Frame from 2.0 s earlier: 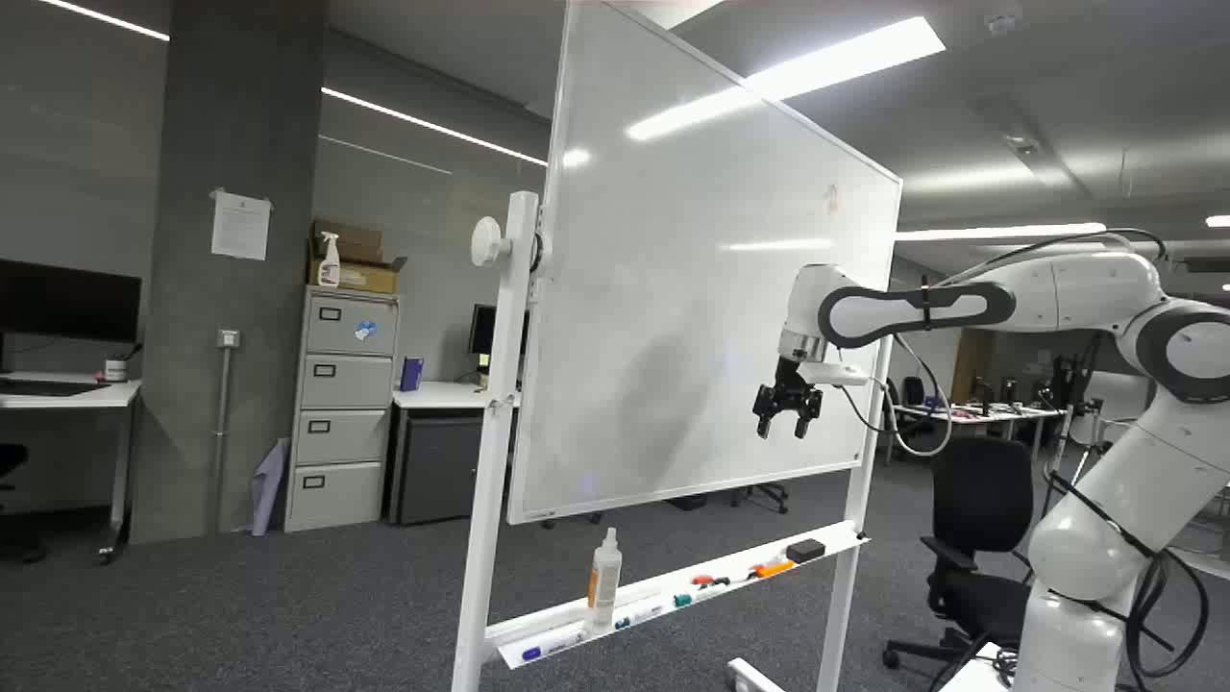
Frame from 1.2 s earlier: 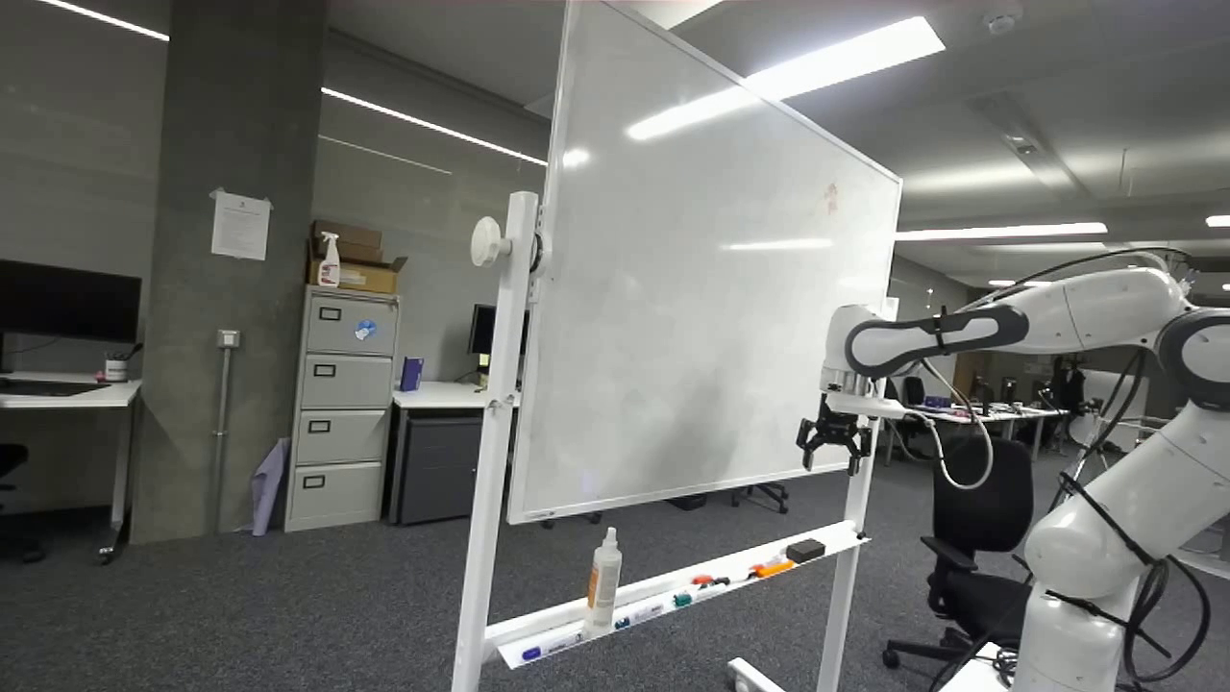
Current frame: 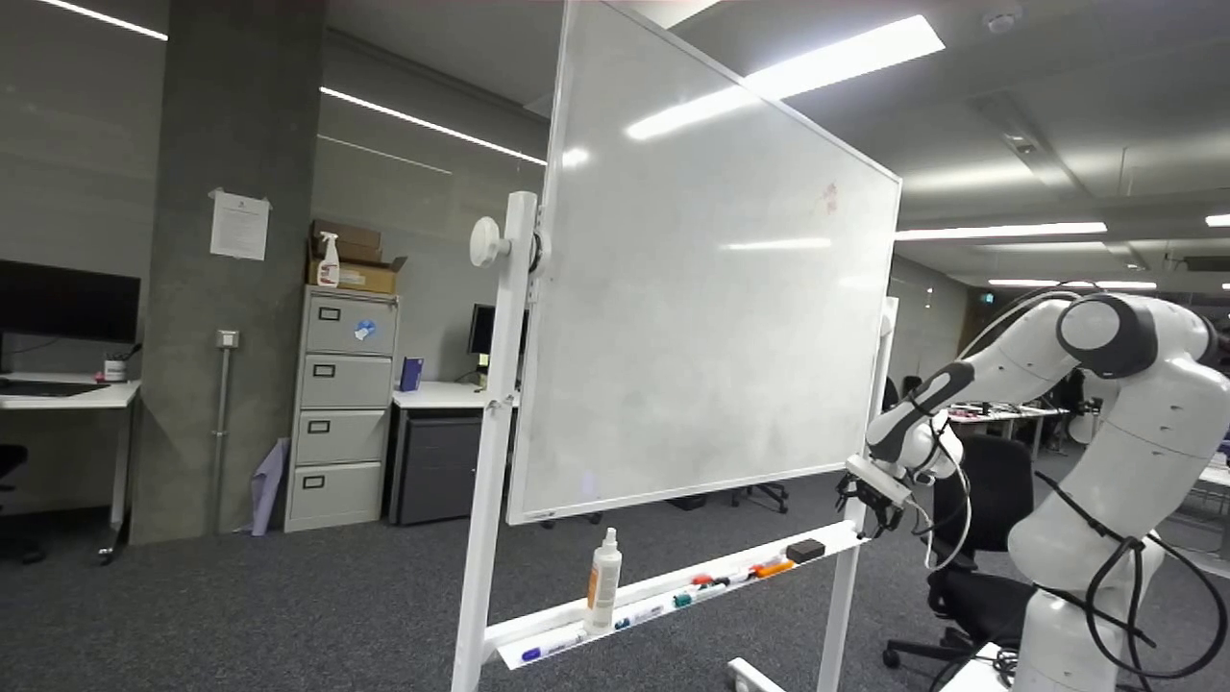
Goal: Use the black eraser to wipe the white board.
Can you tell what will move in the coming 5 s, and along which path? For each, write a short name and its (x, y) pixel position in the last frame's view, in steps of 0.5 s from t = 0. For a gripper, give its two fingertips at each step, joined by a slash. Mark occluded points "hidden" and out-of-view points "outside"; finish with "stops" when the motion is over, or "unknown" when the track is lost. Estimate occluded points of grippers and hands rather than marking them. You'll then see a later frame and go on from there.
black eraser: (805, 550) (805, 550) (805, 550) (805, 550) (805, 550) (805, 550) (805, 550) (805, 550) (805, 550) (816, 549) (838, 547)
gripper: (871, 535)/(839, 511) (862, 551)/(831, 527) (841, 545)/(810, 523) (826, 542)/(797, 521) (827, 543)/(798, 521) (833, 552)/(806, 531) (825, 553)/(799, 532) (816, 554)/(798, 540) (816, 556)/(798, 541) (814, 555)/(799, 543) (831, 551)/(814, 541)

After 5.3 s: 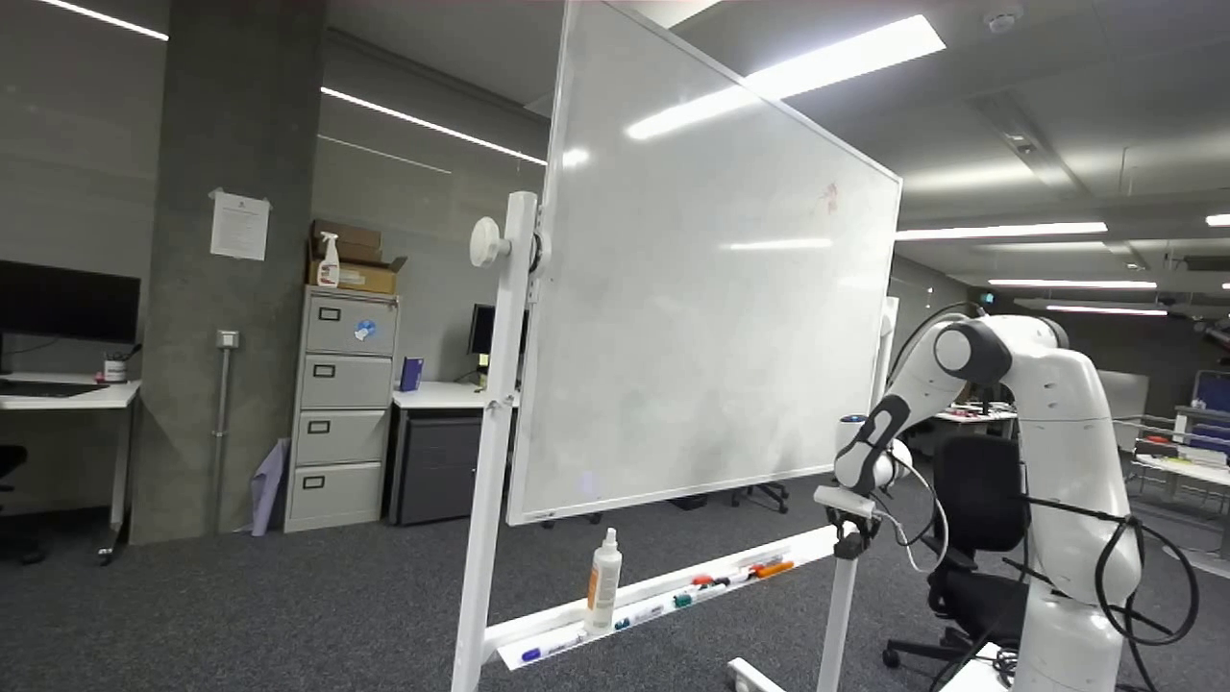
black eraser: (849, 546) (870, 529) (872, 502) (863, 458) (857, 417) (858, 377) (861, 331) (869, 279) (878, 223) (874, 208) (856, 205)
gripper: (862, 547)/(842, 540) (881, 527)/(860, 523) (882, 497)/(860, 492) (876, 460)/(854, 454) (863, 411)/(843, 401) (864, 408)/(845, 397) (864, 351)/(850, 338) (879, 271)/(868, 257) (888, 212)/(877, 200) (885, 212)/(875, 200) (852, 213)/(843, 202)

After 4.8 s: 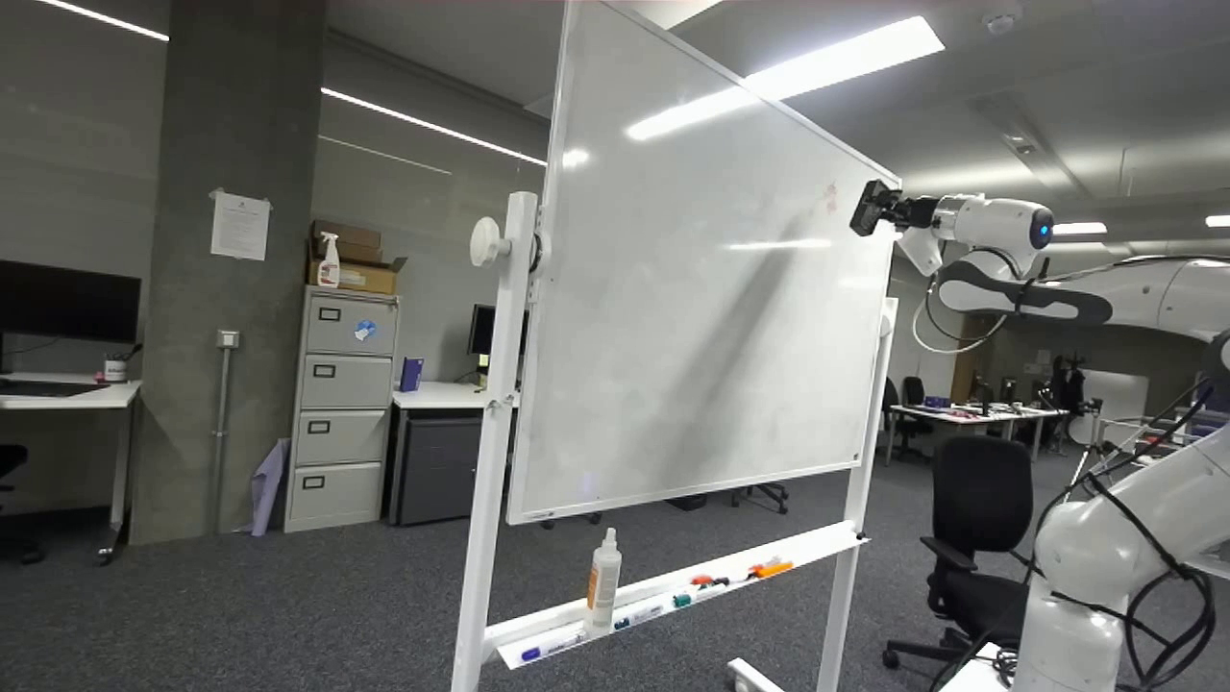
black eraser: (869, 208) (838, 202) (842, 186) (826, 186) (821, 189) (817, 191) (825, 194) (843, 203) (844, 204) (831, 189) (813, 184)
gripper: (874, 211)/(865, 200) (840, 208)/(832, 197) (847, 191)/(839, 181) (831, 191)/(823, 181) (819, 198)/(810, 189) (818, 197)/(809, 188) (831, 196)/(822, 187) (851, 207)/(842, 199) (852, 207)/(842, 198) (839, 192)/(829, 184) (813, 186)/(804, 179)

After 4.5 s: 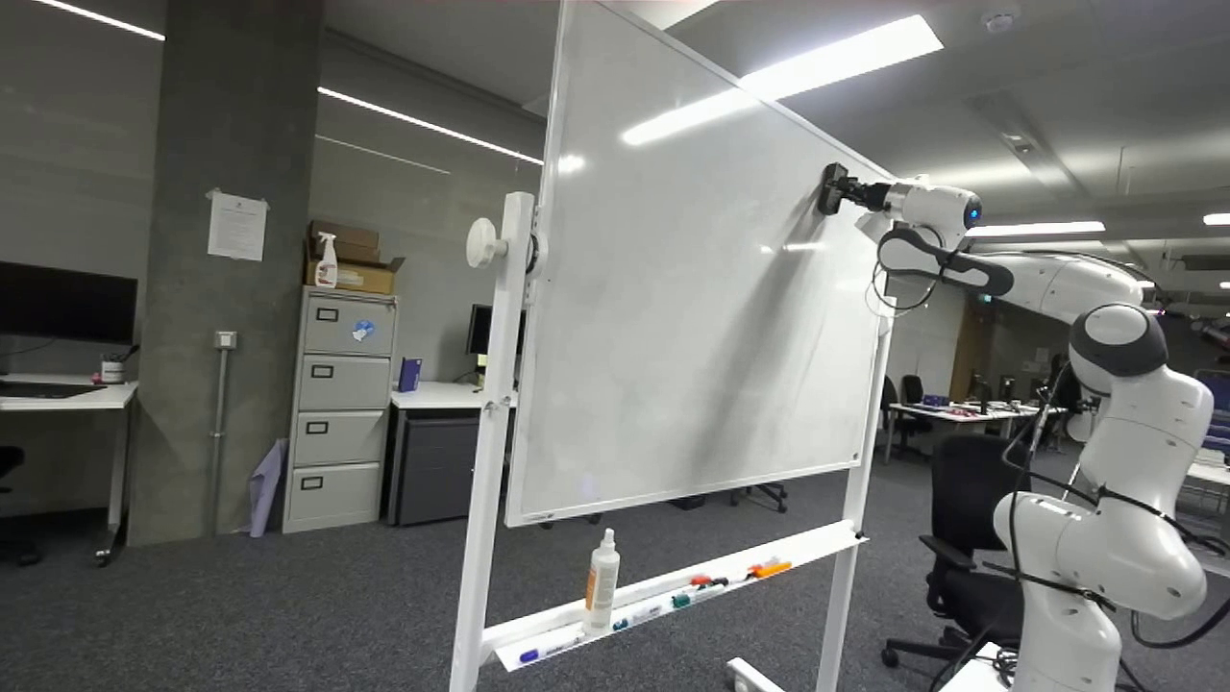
black eraser: (830, 188) (812, 184) (809, 183) (833, 198) (845, 209) (822, 201) (787, 201) (794, 212) (812, 218) stops
gripper: (838, 192)/(828, 183) (811, 185)/(803, 179) (812, 185)/(803, 178) (845, 202)/(835, 195) (853, 215)/(844, 207) (835, 204)/(827, 196) (786, 201)/(780, 195) (791, 212)/(783, 207) (854, 227)/(843, 220) (861, 238)/(850, 229) (825, 222)/(816, 213)

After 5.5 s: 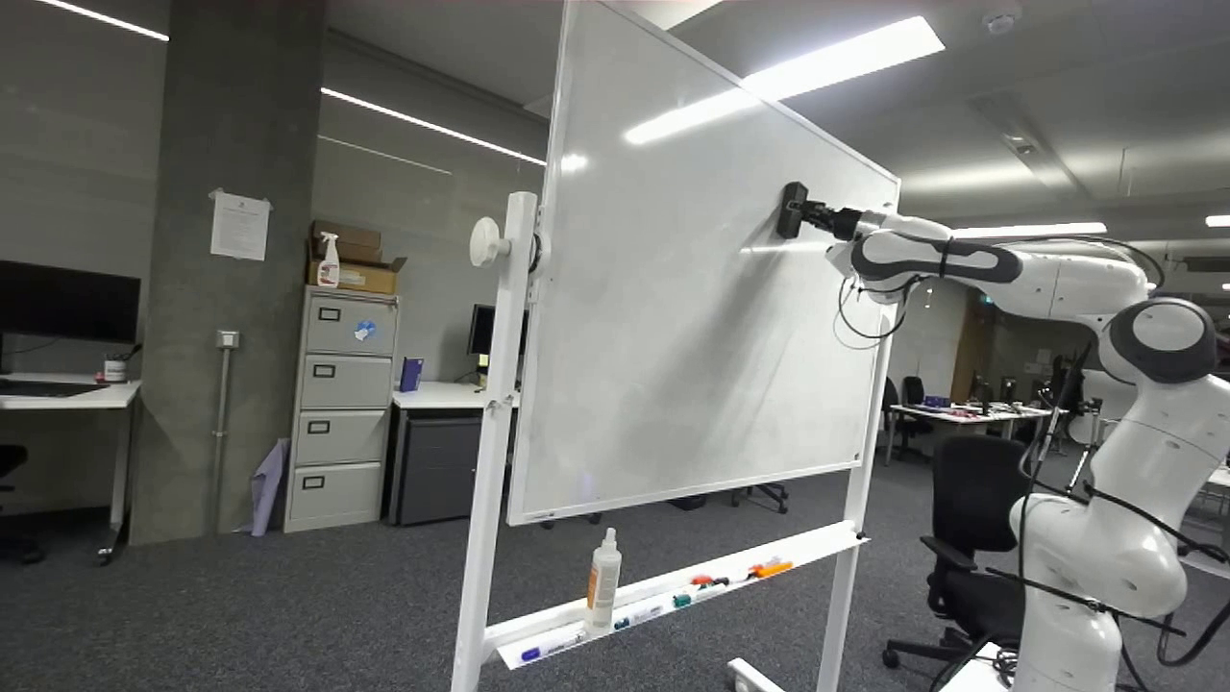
black eraser: (792, 210) (801, 215) (820, 226) (818, 242) (811, 250) (819, 242) (815, 220) (810, 242) (805, 299) (800, 305) (798, 285)
gripper: (797, 213)/(789, 205) (806, 218)/(798, 210) (835, 234)/(826, 226) (823, 239)/(814, 231) (811, 265)/(800, 261) (825, 251)/(812, 246) (825, 217)/(812, 210) (820, 233)/(805, 229) (815, 307)/(799, 308) (808, 318)/(793, 319) (814, 260)/(799, 257)

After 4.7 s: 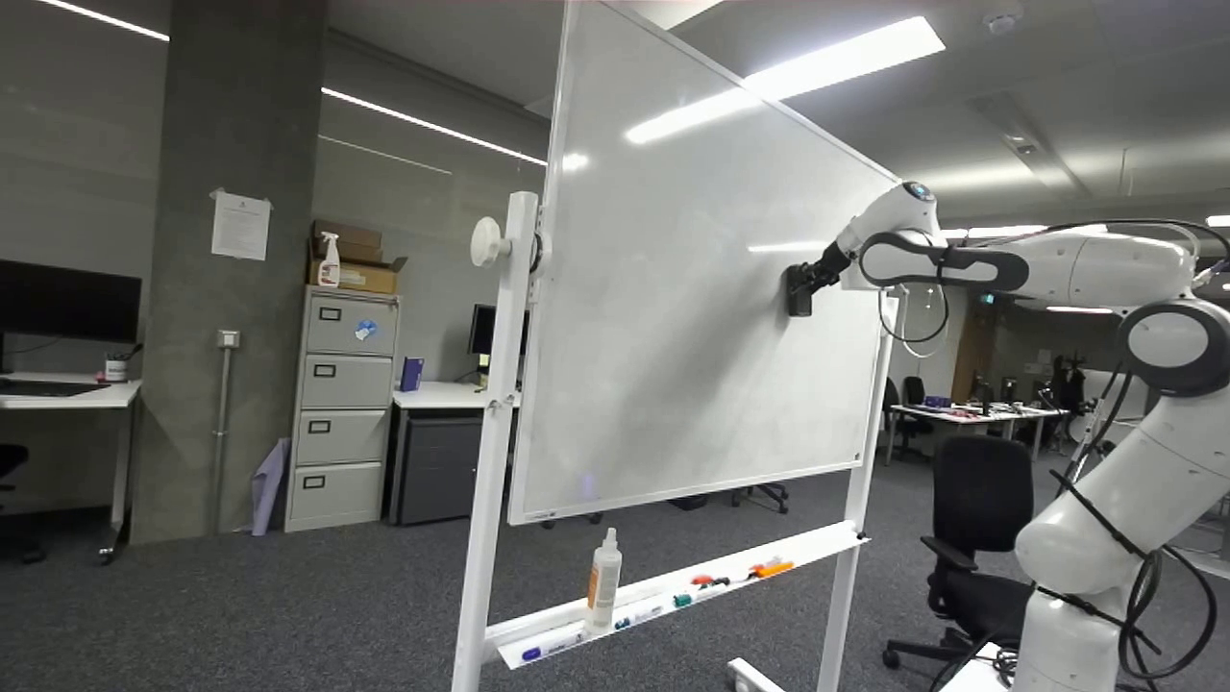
black eraser: (798, 290) (798, 281) (793, 294) (786, 318) (796, 285) (829, 298) (848, 309) (857, 317) (848, 332) (838, 389) (852, 426)
gripper: (808, 292)/(792, 291) (811, 261)/(796, 258) (802, 294)/(787, 293) (795, 319)/(781, 321) (801, 284)/(791, 287) (828, 293)/(825, 294) (865, 321)/(857, 321) (864, 317)/(855, 316) (854, 333)/(842, 330) (843, 390)/(824, 385) (864, 428)/(841, 422)

